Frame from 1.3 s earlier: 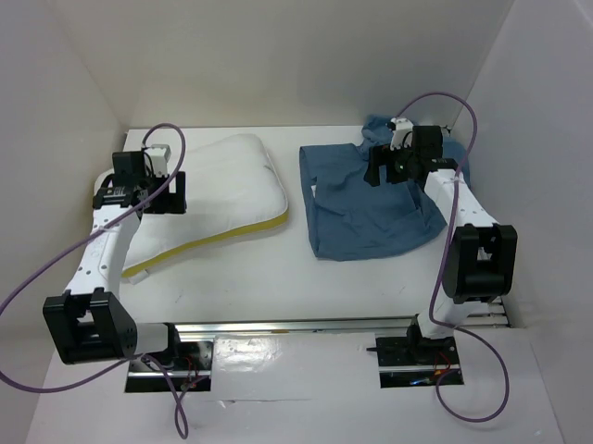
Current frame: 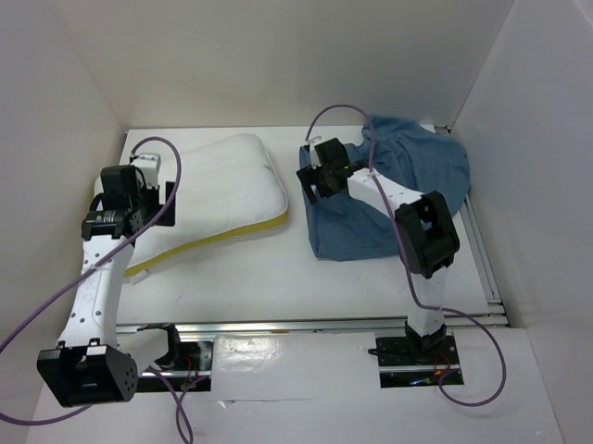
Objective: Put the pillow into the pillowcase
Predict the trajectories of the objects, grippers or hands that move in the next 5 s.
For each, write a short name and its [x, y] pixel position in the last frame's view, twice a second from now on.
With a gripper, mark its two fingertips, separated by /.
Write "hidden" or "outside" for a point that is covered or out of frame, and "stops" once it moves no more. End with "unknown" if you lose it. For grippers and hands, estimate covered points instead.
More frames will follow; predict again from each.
robot's left gripper: [134, 210]/[170, 212] [134, 211]/[169, 214] [139, 214]/[173, 218] [140, 213]/[174, 217] [140, 213]/[174, 217] [143, 213]/[176, 217] [144, 212]/[177, 216] [144, 212]/[177, 217] [145, 213]/[178, 217] [145, 213]/[178, 217] [157, 209]/[189, 215]
robot's right gripper: [311, 197]/[334, 185] [322, 188]/[323, 188] [335, 177]/[336, 176] [328, 181]/[336, 178] [328, 184]/[335, 181] [339, 181]/[346, 179] [335, 183]/[340, 181] [332, 187]/[335, 186] [328, 194]/[333, 193] [328, 190]/[328, 190] [346, 160]/[346, 160]

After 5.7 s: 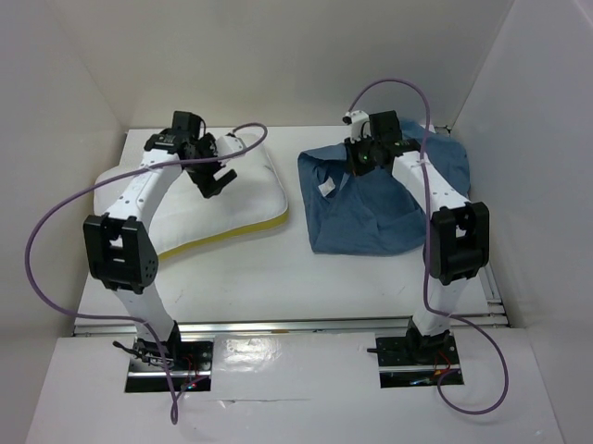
white pillow with yellow edge: [191, 201] [191, 201] [192, 200] [197, 196] [216, 221] [235, 240] [250, 247] [264, 238] [262, 217] [260, 191] [266, 188]
blue pillowcase: [383, 190] [383, 190] [383, 189] [383, 189] [386, 190] [389, 191] [392, 191] [395, 189] stops
robot's left gripper: [204, 168]/[218, 192] [215, 174]/[226, 198] [222, 181]/[233, 204] [234, 190]/[234, 190] [240, 216]/[240, 216] [262, 230]/[262, 230] [284, 239]/[284, 239] [300, 227]/[300, 227] [288, 205]/[288, 205] [283, 186]/[283, 186] [292, 187]/[292, 187]
robot's right gripper: [346, 170]/[346, 170] [348, 162]/[348, 162] [351, 155]/[351, 155] [353, 154]/[353, 154] [358, 154]/[358, 154] [360, 155]/[360, 155] [356, 160]/[356, 160] [357, 200]/[357, 200] [365, 216]/[365, 216] [359, 221]/[359, 221] [343, 218]/[343, 218]

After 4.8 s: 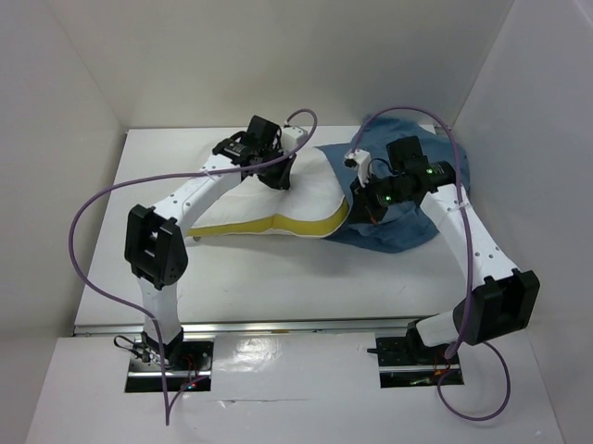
white pillow with yellow edge: [262, 188] [273, 188] [260, 173] [261, 170] [265, 176] [262, 185] [259, 214] [252, 224] [248, 223] stops
blue pillowcase: [394, 186] [395, 184] [392, 181] [391, 180] [389, 183] [388, 186] [388, 178] [385, 171] [378, 167] [374, 166] [373, 166]
robot's left gripper: [287, 185]/[287, 185] [296, 187]/[296, 187] [280, 169]/[280, 169] [285, 168]/[285, 168] [294, 170]/[294, 170] [295, 194]/[295, 194] [289, 196]/[289, 196] [281, 190]/[281, 190] [268, 185]/[272, 186] [261, 176]/[285, 182] [267, 166]/[289, 178]
robot's right gripper: [348, 221]/[348, 221] [340, 216]/[340, 216] [334, 220]/[334, 220] [324, 219]/[324, 219] [315, 212]/[315, 212] [312, 211]/[312, 211] [318, 194]/[318, 194] [307, 198]/[312, 192] [350, 204]/[363, 194] [352, 215]/[363, 209] [341, 224]/[350, 219]

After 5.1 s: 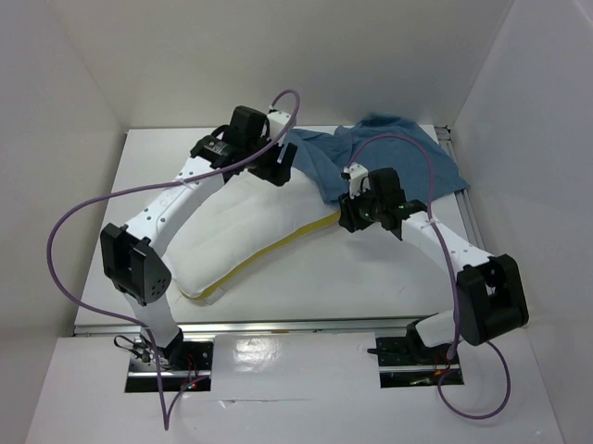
white pillow with yellow edge: [246, 221] [246, 221] [246, 221] [246, 221] [246, 221] [246, 220] [254, 208] [253, 211] stops
robot's left gripper: [268, 166]/[290, 178] [275, 179]/[294, 195] [274, 206]/[289, 226] [282, 222]/[292, 250] [284, 217]/[295, 243] [286, 230]/[286, 230] [298, 209]/[298, 209] [297, 215]/[297, 215] stops
robot's right gripper: [340, 222]/[349, 217] [344, 216]/[345, 215] [342, 216]/[351, 211] [345, 214]/[355, 208] [351, 211]/[362, 206] [354, 212]/[364, 207] [352, 215]/[363, 210] [356, 205]/[365, 203] [352, 197]/[358, 196] [350, 194]/[357, 191] [351, 196]/[352, 196]

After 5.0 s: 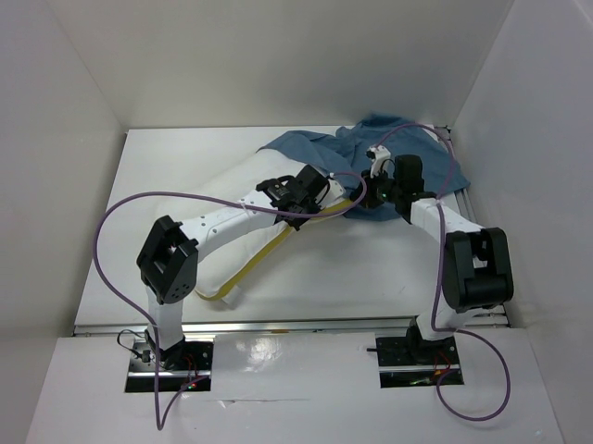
white pillow with yellow edge: [252, 214] [258, 191] [264, 175] [264, 172] [263, 171] [262, 179] [256, 199] [250, 213] stops
blue pillowcase: [374, 165] [390, 170] [400, 174] [396, 173] [392, 177] [390, 184] [379, 197] stops
robot's left gripper: [296, 218]/[296, 218] [292, 212]/[292, 212] [282, 185]/[282, 185] [284, 187]/[284, 187] [282, 186]/[282, 186] [286, 203]/[286, 203] [282, 231]/[282, 231] [268, 228]/[283, 240] [222, 184]/[243, 192] [226, 185]/[245, 193] [224, 170]/[241, 176]
robot's right gripper: [351, 196]/[351, 196] [351, 192]/[351, 192] [349, 206]/[349, 206] [318, 209]/[318, 209] [292, 197]/[292, 197] [290, 196]/[298, 189] [330, 159]/[349, 148] [318, 172]/[334, 167] [293, 177]/[308, 169] [306, 171]/[306, 171] [309, 178]/[323, 169]

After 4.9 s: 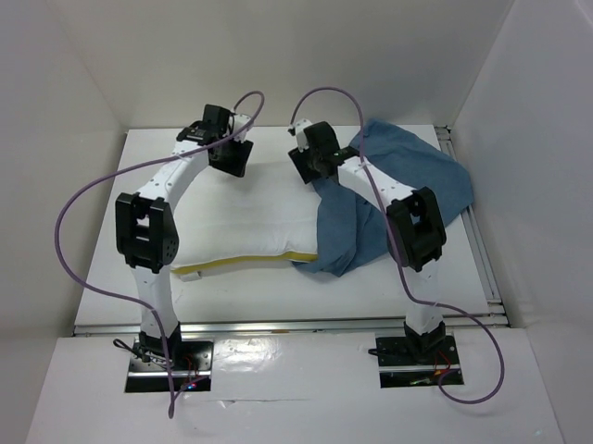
white pillow with yellow edge: [247, 216] [245, 216] [234, 218] [229, 226] [233, 240] [236, 246] [237, 249] [237, 243] [236, 212] [236, 193] [246, 202]
blue pillowcase: [382, 196] [380, 196] [372, 194] [367, 193] [368, 195] [369, 195] [370, 195] [370, 192] [370, 185] [367, 179] [366, 175]
robot's left gripper: [227, 168]/[244, 175] [229, 172]/[246, 179] [229, 173]/[246, 180] [213, 158]/[230, 170] [221, 186]/[233, 196] [216, 191]/[228, 199] [220, 204]/[232, 211] [231, 214]/[231, 214] [242, 170]/[242, 170] [251, 149]/[251, 149] [256, 156]/[256, 156]
robot's right gripper: [305, 175]/[318, 166] [320, 178]/[320, 178] [286, 163]/[286, 163] [286, 180]/[286, 180] [287, 182]/[287, 182] [288, 183]/[288, 183] [289, 184]/[289, 184] [289, 184]/[289, 184] [279, 166]/[279, 166] [262, 150]/[262, 150] [277, 138]/[290, 131]

